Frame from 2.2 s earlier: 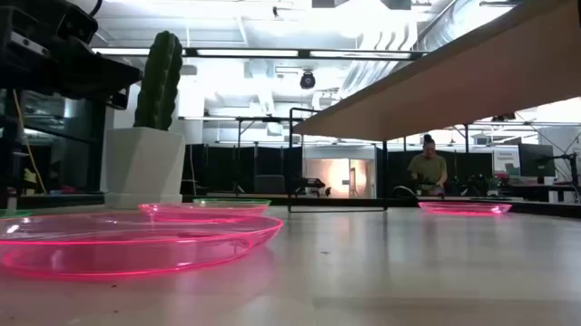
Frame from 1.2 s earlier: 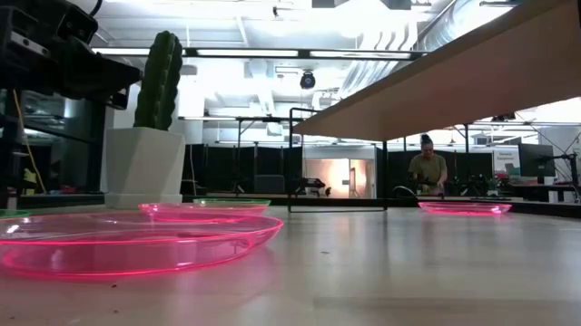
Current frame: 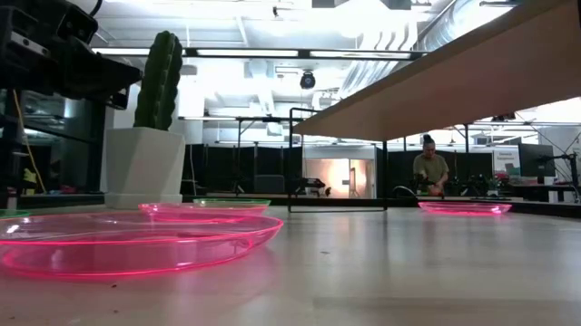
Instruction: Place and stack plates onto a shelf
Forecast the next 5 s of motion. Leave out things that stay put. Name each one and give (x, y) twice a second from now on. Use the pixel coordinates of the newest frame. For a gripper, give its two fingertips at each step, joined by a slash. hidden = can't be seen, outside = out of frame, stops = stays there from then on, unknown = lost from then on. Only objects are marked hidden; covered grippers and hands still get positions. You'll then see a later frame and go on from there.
pink transparent plate: (465, 207) (465, 207) (465, 207) (465, 207) (465, 207) (465, 207) (465, 207) (463, 206) (457, 201) (451, 197) (439, 202)
robot's right gripper: (460, 93)/(460, 93) (460, 93)/(460, 93) (460, 93)/(460, 93) (461, 29)/(461, 29) (446, 84)/(446, 84) (453, 138)/(461, 139) (472, 182)/(488, 183) (487, 215)/(504, 213) (476, 222)/(493, 222) (483, 221)/(484, 221) (472, 206)/(472, 206)

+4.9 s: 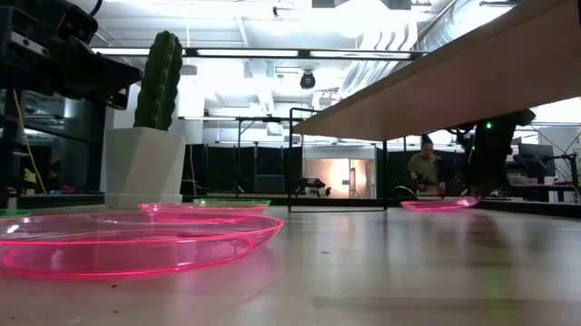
pink transparent plate: (440, 204) (430, 194) (434, 206) (434, 206) (434, 206) (434, 206) (434, 206) (434, 206) (431, 203) (427, 191) (430, 175)
robot's right gripper: (474, 208)/(474, 208) (460, 187)/(460, 187) (466, 166)/(466, 166) (484, 180)/(484, 180) (479, 192)/(498, 197) (471, 198)/(489, 206) (466, 208)/(484, 214) (461, 218)/(476, 222) (462, 217)/(462, 218) (461, 193)/(461, 193) (465, 169)/(465, 169)

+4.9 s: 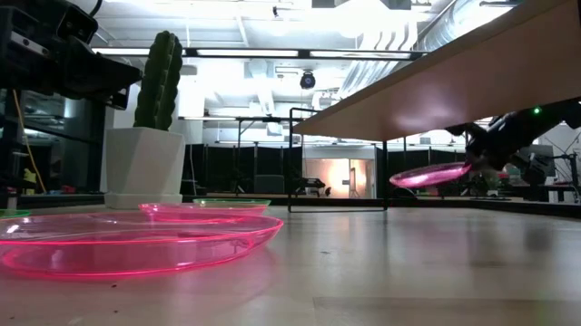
pink transparent plate: (430, 175) hidden hidden (405, 43) (452, 24) (462, 45) (472, 45) hidden hidden hidden hidden
robot's right gripper: (464, 176)/(464, 176) (462, 143)/(462, 143) (419, 90)/(419, 90) (411, 53)/(411, 53) (464, 50)/(464, 50) (487, 96)/(487, 96) (505, 112)/(505, 112) (484, 87)/(486, 96) (451, 114)/(455, 118) (453, 125)/(453, 125) (450, 106)/(450, 106)

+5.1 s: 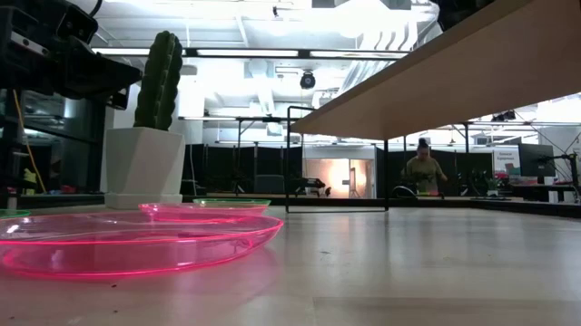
robot's left gripper: (141, 76)/(141, 76) (141, 76)/(141, 76) (141, 76)/(141, 76) (141, 76)/(141, 76) (141, 76)/(141, 76) (141, 76)/(141, 76) (151, 36)/(151, 36) (157, 68)/(148, 54) (71, 173)/(36, 151) (49, 233)/(2, 224) outside
robot's right gripper: (454, 111)/(454, 111) (459, 118)/(459, 118) (460, 111)/(460, 111) (457, 103)/(457, 103) (441, 76)/(441, 76) (419, 61)/(419, 61) (421, 48)/(421, 48) (419, 59)/(419, 59) (421, 67)/(421, 67) (423, 76)/(423, 76) (423, 76)/(423, 76)

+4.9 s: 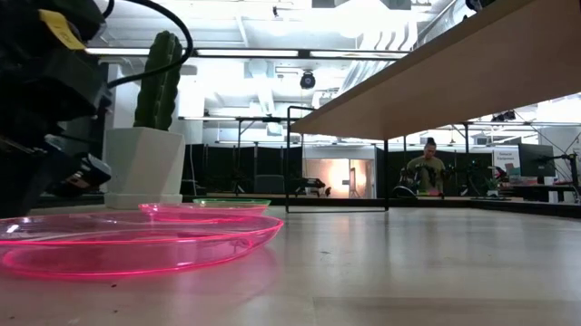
green transparent plate: (7, 216) hidden hidden (227, 21) (348, 81) (356, 81) (346, 87) (336, 94) (334, 95) (334, 95) (354, 99)
robot's left gripper: outside outside outside (281, 16)/(281, 16) (323, 86)/(323, 86) (329, 88)/(330, 87) (330, 73)/(334, 68) (285, 48)/(285, 47) (264, 38)/(264, 38) (262, 49)/(262, 49) (262, 51)/(262, 51)
robot's right gripper: (423, 76)/(423, 76) (423, 76)/(423, 76) (426, 83)/(426, 83) (426, 83)/(426, 83) (427, 84)/(427, 84) (427, 84)/(427, 84) (421, 91)/(421, 91) (378, 67)/(378, 67) (355, 101)/(355, 101) (370, 123)/(370, 123) (388, 128)/(388, 128)

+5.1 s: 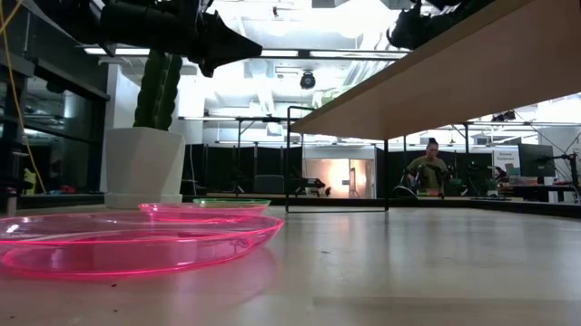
robot's right gripper: (394, 125)/(394, 125) (398, 117)/(398, 117) (406, 122)/(406, 122) (408, 126)/(408, 126) (445, 62)/(445, 62) (505, 60)/(505, 60) (497, 77)/(497, 77) (489, 84)/(489, 84) (478, 93)/(478, 93) (470, 89)/(470, 89) (404, 34)/(404, 34)

